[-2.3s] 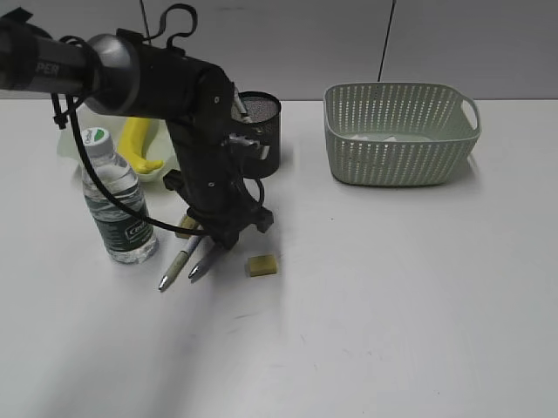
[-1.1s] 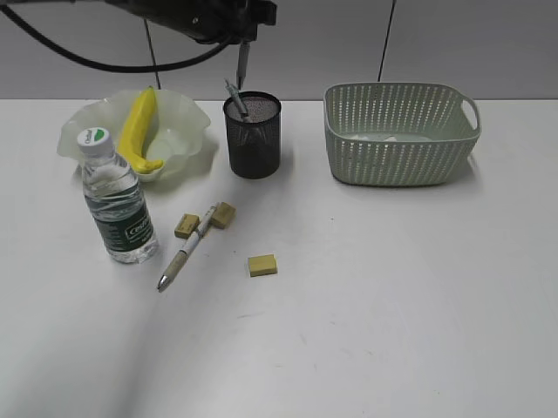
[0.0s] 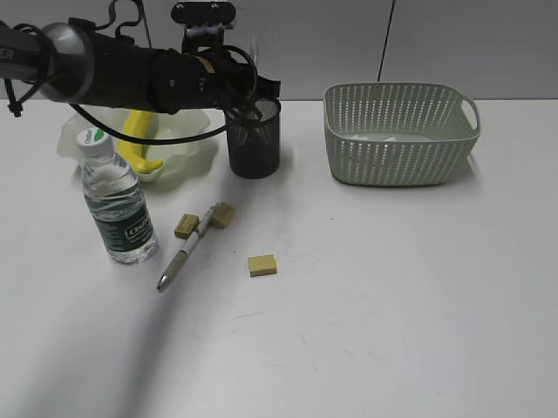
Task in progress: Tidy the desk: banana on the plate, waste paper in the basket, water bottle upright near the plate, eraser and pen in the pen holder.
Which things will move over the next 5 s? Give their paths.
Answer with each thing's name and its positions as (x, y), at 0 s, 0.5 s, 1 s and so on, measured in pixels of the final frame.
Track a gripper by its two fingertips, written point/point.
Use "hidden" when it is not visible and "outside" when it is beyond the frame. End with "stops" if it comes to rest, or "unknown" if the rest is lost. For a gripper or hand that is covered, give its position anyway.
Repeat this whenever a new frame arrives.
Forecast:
gray pen: (254, 90) (260, 110) (263, 122) (263, 122) (263, 122) (263, 122) (263, 122) (263, 122) (263, 122) hidden hidden
robot's left gripper: (249, 87)/(261, 88) (233, 70)/(268, 73) (153, 6)/(197, 12) outside/(9, 93) outside stops
robot's right gripper: outside outside outside outside outside outside (535, 220)/outside (288, 135)/(325, 131) (193, 175)/(229, 177) (187, 221)/(220, 228) (176, 226)/(206, 235)

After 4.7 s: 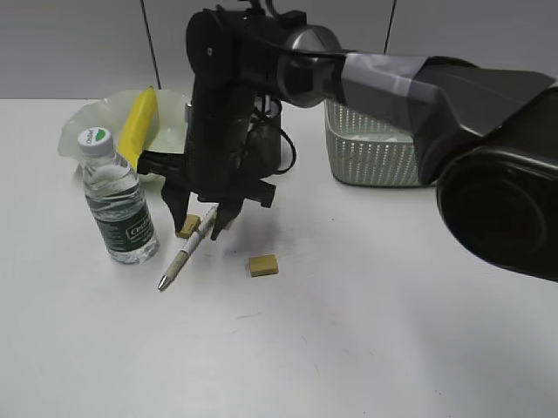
yellow eraser: (223, 215) hidden hidden (223, 215) (223, 215) (223, 215) (223, 216) (229, 218) (245, 222) stops
robot's right gripper: (180, 225)/(212, 233) (177, 235)/(207, 244) (177, 228)/(206, 238) (185, 233)/(213, 241) (187, 235)/(215, 242) (179, 230)/(216, 238) (184, 234)/(220, 241) (195, 234)/(222, 237) (206, 217)/(211, 218) (185, 219)/(212, 226) (184, 217)/(210, 227)

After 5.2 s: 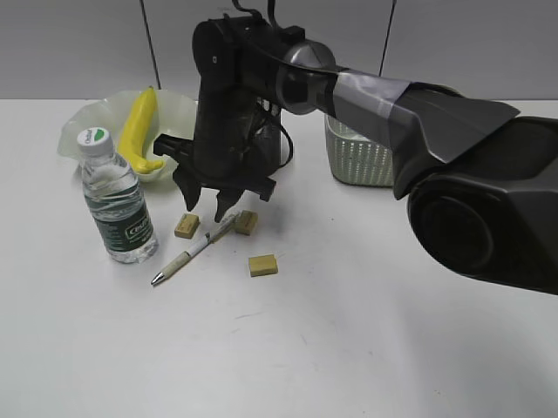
white and beige pen: (196, 248) (196, 248) (196, 248) (196, 248) (196, 248) (196, 248) (204, 250) (203, 165) (246, 74) (239, 28) (244, 66)
robot's right gripper: (192, 206)/(217, 217) (186, 205)/(210, 217) (200, 217)/(224, 228) (204, 222)/(227, 234) (208, 231)/(230, 243) (205, 230)/(226, 242) (209, 235)/(218, 240) (205, 151)/(215, 156) (238, 45)/(249, 45) outside (236, 33)/(246, 32)

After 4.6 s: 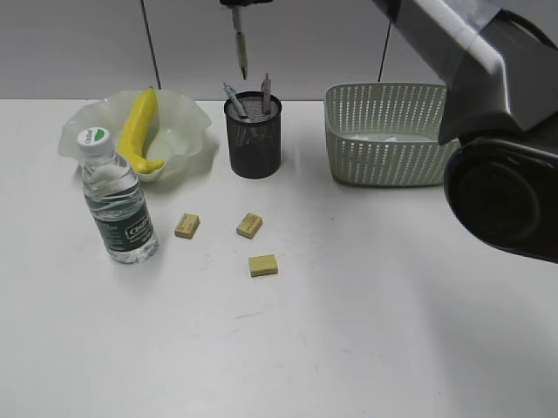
white and beige pen: (238, 23) (244, 71) (253, 96) (254, 115) (254, 121) stops
robot's right gripper: outside (237, 37)/(247, 37) (245, 72)/(254, 70) (230, 88)/(260, 85) (232, 62)/(273, 56) outside outside (364, 19)/outside outside outside outside

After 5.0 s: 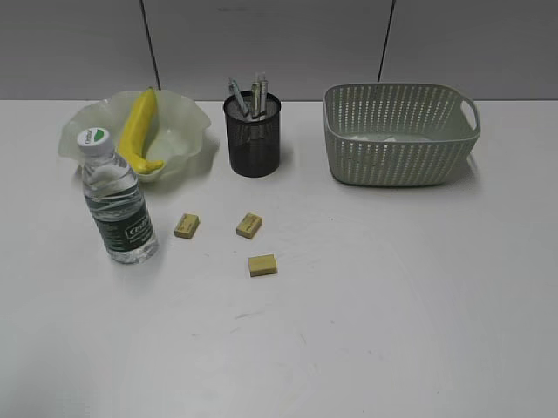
yellow eraser: (187, 226) (187, 226) (187, 226) (187, 226) (187, 226) (187, 226) (187, 226) (187, 226) (187, 226) (189, 218) (200, 180)
robot's left gripper: outside (61, 170)/(96, 183) (211, 123)/(244, 129) (210, 129)/(240, 136) (191, 150)/(219, 155) (198, 156)/(226, 159) (191, 179)/(220, 183) (183, 195)/(211, 202) (168, 202)/(200, 211) (168, 220)/(200, 230) (182, 217)/(196, 221)

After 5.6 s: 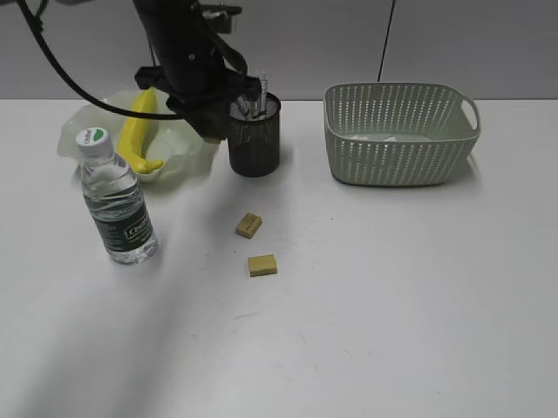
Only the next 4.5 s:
yellow eraser: (214, 134) (231, 117) (248, 101) hidden hidden hidden hidden hidden hidden hidden
robot's left gripper: (208, 133)/(222, 135) (223, 79)/(238, 80) (248, 66)/(261, 66) (245, 96)/(264, 97) (229, 51)/(261, 51) outside outside/(7, 86) outside stops
robot's right gripper: outside outside outside outside outside outside outside outside outside (361, 202)/(401, 179)

